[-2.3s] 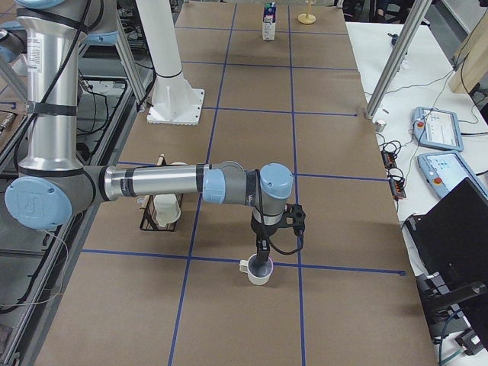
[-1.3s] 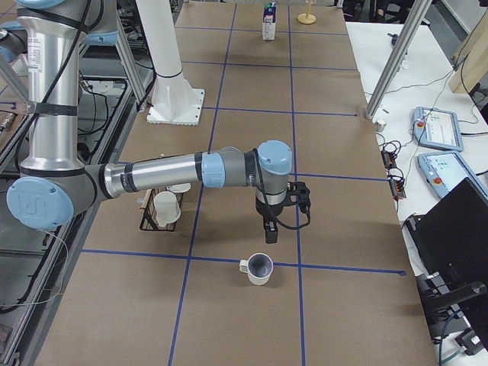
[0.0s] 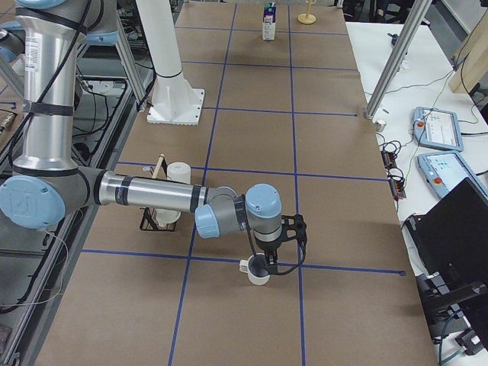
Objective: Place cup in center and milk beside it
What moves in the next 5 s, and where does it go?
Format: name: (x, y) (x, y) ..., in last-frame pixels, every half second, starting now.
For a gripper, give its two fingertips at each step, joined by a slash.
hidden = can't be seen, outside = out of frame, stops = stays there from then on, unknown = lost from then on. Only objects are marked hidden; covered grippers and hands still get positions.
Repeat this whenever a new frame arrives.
white mug with dark interior: (258, 269) (258, 269) (259, 270) (265, 261) (282, 227) (309, 165) (292, 140) (272, 117) (259, 103) stops
robot's right gripper: (271, 243)/(274, 269) (271, 239)/(270, 262) (263, 249)/(263, 261) (266, 251)/(266, 252) (284, 220)/(284, 221) (310, 156)/(311, 157) (295, 107)/(295, 108) (272, 94)/(272, 94) (260, 93)/(260, 94) (259, 93)/(259, 94) (262, 86)/(261, 93)

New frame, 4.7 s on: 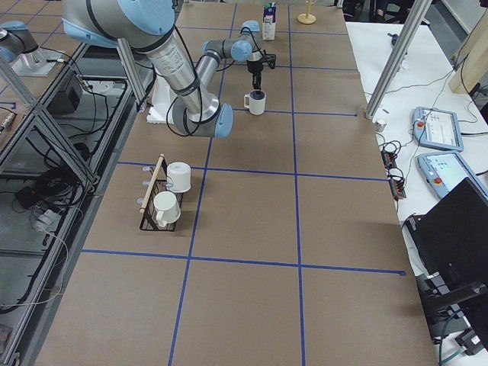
robot's left gripper: outside outside outside outside/(287, 3) outside/(282, 6) outside/(274, 5) (272, 2)/(270, 8) (270, 7)/(268, 14) (270, 10)/(268, 15) stops
robot's right gripper: (259, 93)/(259, 94) (268, 82)/(266, 91) (298, 90)/(301, 102) (307, 136)/(316, 151) (276, 193)/(282, 214) (248, 227)/(250, 251) (246, 230)/(248, 255) stops

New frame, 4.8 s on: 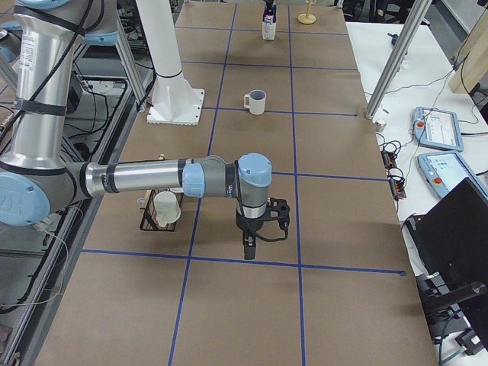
blue and white milk carton: (269, 21) (274, 21) (278, 21) (273, 48) (260, 63) (247, 77) (245, 82) stops
robot's left gripper: (270, 12)/(269, 16) (272, 9)/(271, 13) (278, 9)/(278, 12) (275, 36)/(276, 40) (256, 59)/(256, 63) (247, 68)/(247, 73) (246, 71)/(246, 76) (247, 64)/(246, 73) (258, 52)/(258, 60) (277, 31)/(274, 41) (290, 2)/(284, 10)

